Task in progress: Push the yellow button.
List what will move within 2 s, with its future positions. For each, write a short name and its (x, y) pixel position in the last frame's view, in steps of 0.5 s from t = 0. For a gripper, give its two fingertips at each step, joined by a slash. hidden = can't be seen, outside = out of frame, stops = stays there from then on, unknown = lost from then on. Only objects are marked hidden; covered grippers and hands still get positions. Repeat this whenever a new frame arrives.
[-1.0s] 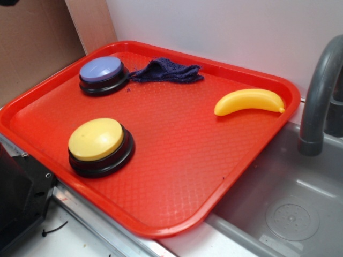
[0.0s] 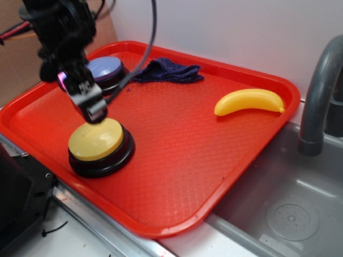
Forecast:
robot's right gripper: (77, 89)/(99, 110) (102, 119)/(120, 143) (103, 120)/(121, 144) (99, 88)/(119, 109) (100, 72)/(121, 93)

